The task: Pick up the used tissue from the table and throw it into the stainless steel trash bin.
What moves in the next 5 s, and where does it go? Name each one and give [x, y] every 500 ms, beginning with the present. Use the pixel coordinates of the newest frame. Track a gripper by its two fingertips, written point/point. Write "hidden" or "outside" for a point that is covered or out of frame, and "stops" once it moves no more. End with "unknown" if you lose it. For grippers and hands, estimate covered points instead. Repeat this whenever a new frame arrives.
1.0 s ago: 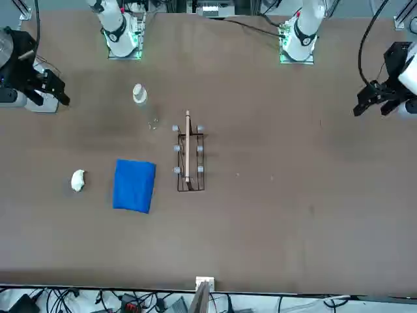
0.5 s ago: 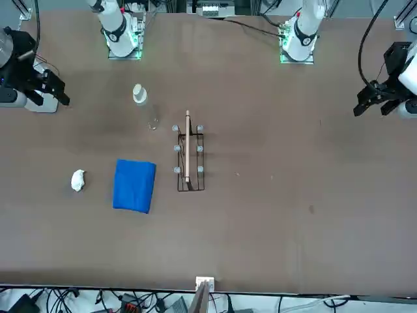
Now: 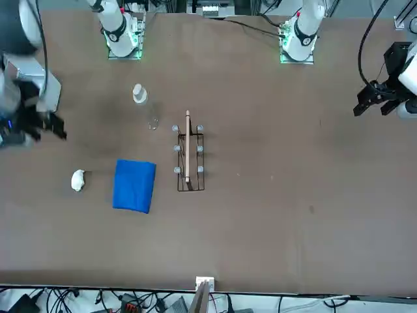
crumpled white tissue: [78, 180] [78, 180] [78, 180] [78, 180] [78, 180] [77, 180] [63, 165] [36, 134] [22, 101] [22, 89] [28, 85]
left gripper: [65, 138]/[38, 139] [75, 165]/[54, 175] [78, 175]/[59, 191] [81, 173]/[63, 190] [85, 175]/[69, 191] [84, 176]/[70, 191] [69, 161]/[57, 172] [43, 130]/[31, 137] [29, 97]/[17, 102] [28, 86]/[17, 91] [35, 83]/[23, 87]

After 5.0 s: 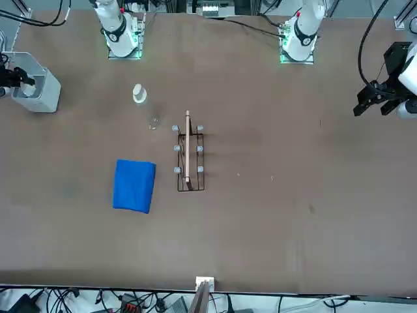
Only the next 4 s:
left gripper: [35, 83]/[23, 87] [32, 81]/[18, 88] [30, 95]/[12, 106] [27, 116]/[5, 129] [35, 119]/[10, 132] [51, 111]/[25, 121] [67, 103]/[41, 109] [69, 101]/[43, 106] [68, 101]/[41, 106]

